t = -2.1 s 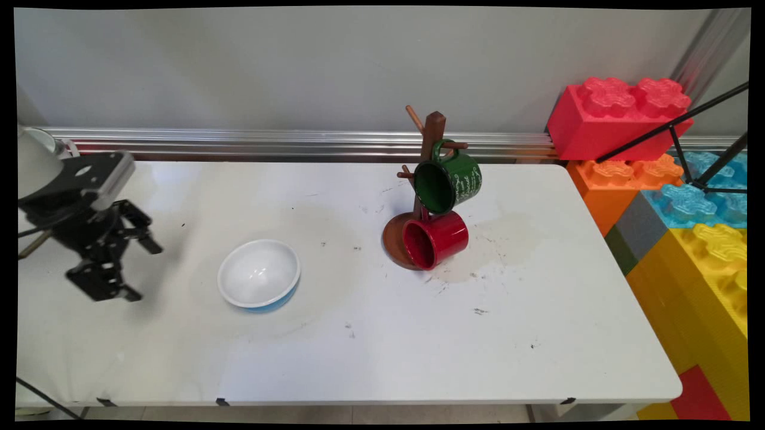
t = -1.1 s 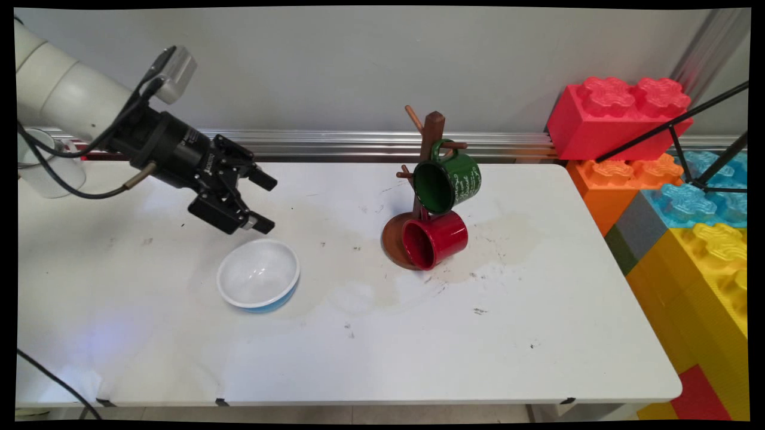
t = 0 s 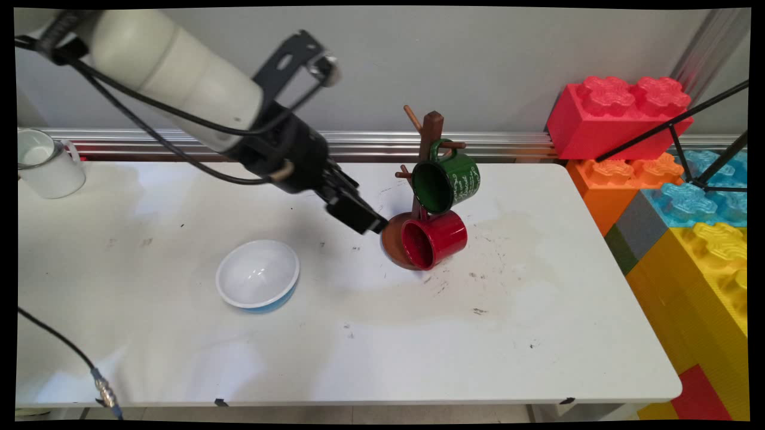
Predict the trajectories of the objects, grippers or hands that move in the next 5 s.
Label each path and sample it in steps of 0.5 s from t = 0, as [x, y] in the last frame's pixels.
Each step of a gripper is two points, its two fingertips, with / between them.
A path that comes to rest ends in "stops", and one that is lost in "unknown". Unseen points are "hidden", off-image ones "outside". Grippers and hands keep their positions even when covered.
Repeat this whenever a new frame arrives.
green mug with white lettering: [447, 182] [447, 182] [447, 182] [447, 182] [447, 182] [447, 182] [448, 181] [449, 180] [451, 179] [459, 176] [467, 174]
black robot gripper: [385, 227]/[363, 195] [434, 244]/[409, 211] [453, 236]/[423, 204] [466, 228]/[433, 197] [477, 221]/[442, 191] [488, 214]/[450, 186] [483, 210]/[454, 188] [476, 205]/[458, 191] [473, 201]/[462, 193] [480, 198]/[470, 190] [487, 195]/[477, 188]

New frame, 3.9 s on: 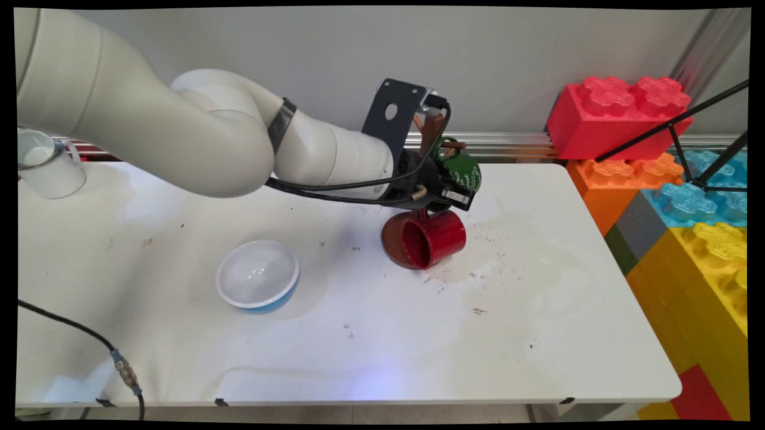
green mug with white lettering: [449, 179] [457, 177] [465, 174] [474, 173] [485, 186] [483, 197] [446, 206] [392, 215] [343, 213] [322, 202] [319, 203]
black robot gripper: [471, 202]/[460, 193] [478, 199]/[468, 191] [485, 196]/[475, 189] [493, 194]/[484, 187] [504, 207]/[494, 200] [500, 220]/[491, 212] [458, 232]/[453, 224] [398, 242]/[396, 233] [343, 240]/[343, 231] [319, 228]/[321, 219] [313, 228]/[316, 219]

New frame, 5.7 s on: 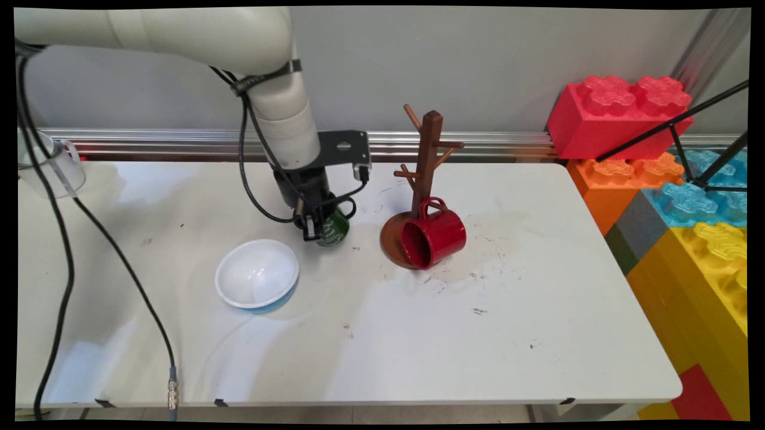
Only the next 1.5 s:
green mug with white lettering: [326, 221] [331, 237] [331, 242] [332, 244]
black robot gripper: [316, 244]/[319, 235] [322, 257]/[324, 249] [324, 262]/[326, 253] [328, 273]/[330, 243]

